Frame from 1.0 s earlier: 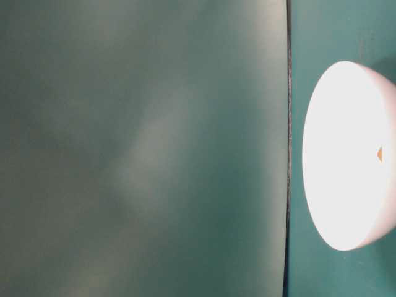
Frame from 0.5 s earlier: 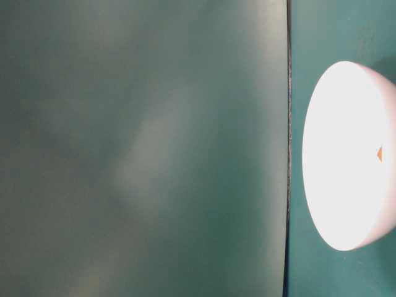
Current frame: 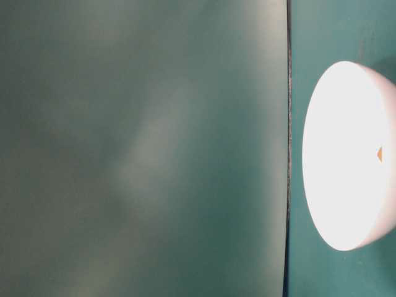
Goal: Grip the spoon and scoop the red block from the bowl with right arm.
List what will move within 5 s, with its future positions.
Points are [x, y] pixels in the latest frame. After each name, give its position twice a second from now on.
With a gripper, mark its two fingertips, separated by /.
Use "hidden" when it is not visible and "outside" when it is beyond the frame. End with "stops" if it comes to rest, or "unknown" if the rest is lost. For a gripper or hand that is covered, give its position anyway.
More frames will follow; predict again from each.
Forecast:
red plastic spoon: hidden hidden hidden hidden hidden hidden hidden hidden hidden [206, 68] [234, 134]
robot's right gripper: outside outside outside outside outside outside outside outside outside outside [190, 82]/[216, 80]

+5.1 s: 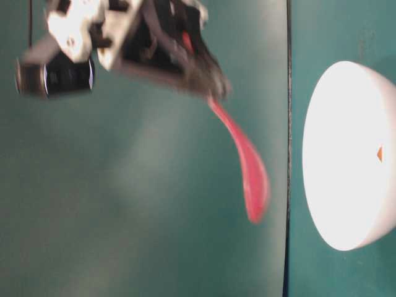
red plastic spoon: [238, 142] [299, 111] [333, 95] [347, 99] [345, 139] [350, 137] [347, 148] [332, 132] [277, 107] [202, 116] [161, 124]
small red block: [385, 155] [385, 155] [384, 159] [382, 170] [369, 207] [375, 212] [370, 207] [349, 185] [283, 156] [202, 162] [161, 168]
robot's right gripper: [194, 99]/[221, 95] [257, 85]/[267, 73] [288, 54]/[290, 49] [326, 71]/[320, 65] [326, 106]/[320, 97] [339, 106]/[331, 98] [328, 128]/[322, 118] [318, 105]/[314, 97] [267, 63]/[270, 60] [172, 67]/[188, 67] [133, 69]/[154, 70]

